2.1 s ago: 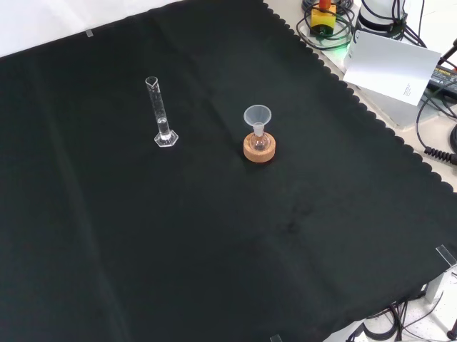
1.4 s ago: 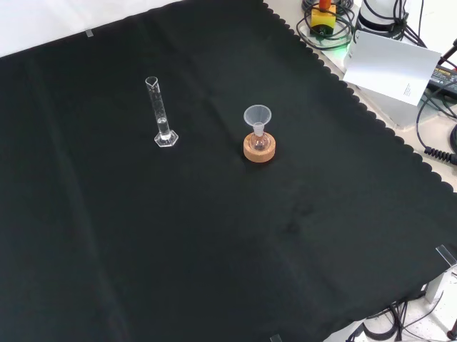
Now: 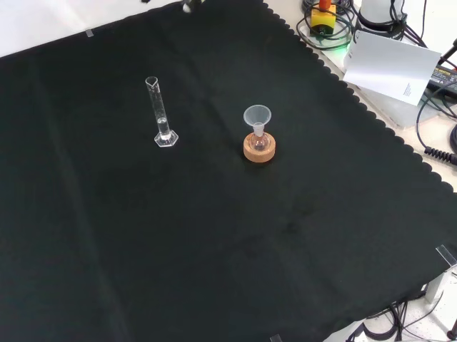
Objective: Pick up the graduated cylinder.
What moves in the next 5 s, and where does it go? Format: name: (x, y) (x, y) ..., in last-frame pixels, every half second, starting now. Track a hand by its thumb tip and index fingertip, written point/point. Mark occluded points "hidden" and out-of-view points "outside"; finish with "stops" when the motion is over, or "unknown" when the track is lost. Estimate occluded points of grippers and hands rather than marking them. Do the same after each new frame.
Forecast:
five-fingered robot hand: (187, 9)/(145, 1) (170, 28)/(129, 18) (160, 9)/(119, 0) outside outside outside (163, 77)/(120, 73) (165, 88)/(124, 87) (171, 97)/(130, 98) (173, 103)/(133, 103) (171, 107)/(133, 108)

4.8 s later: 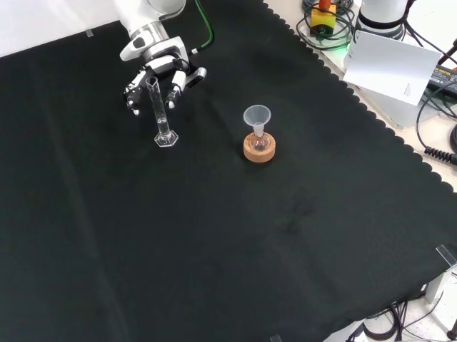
clear glass graduated cylinder: (160, 114) (160, 114) (160, 114) (160, 114) (160, 114) (160, 114) (160, 114) (160, 114) (160, 115) (161, 107) (163, 98)
five-fingered robot hand: (170, 105)/(131, 105) (172, 110)/(136, 111) (173, 112)/(138, 114) (174, 115)/(139, 117) (174, 115)/(142, 117) (174, 114)/(144, 117) (173, 114)/(146, 117) (171, 115)/(147, 118) (169, 116)/(151, 121) (170, 111)/(154, 115) (172, 104)/(156, 107)

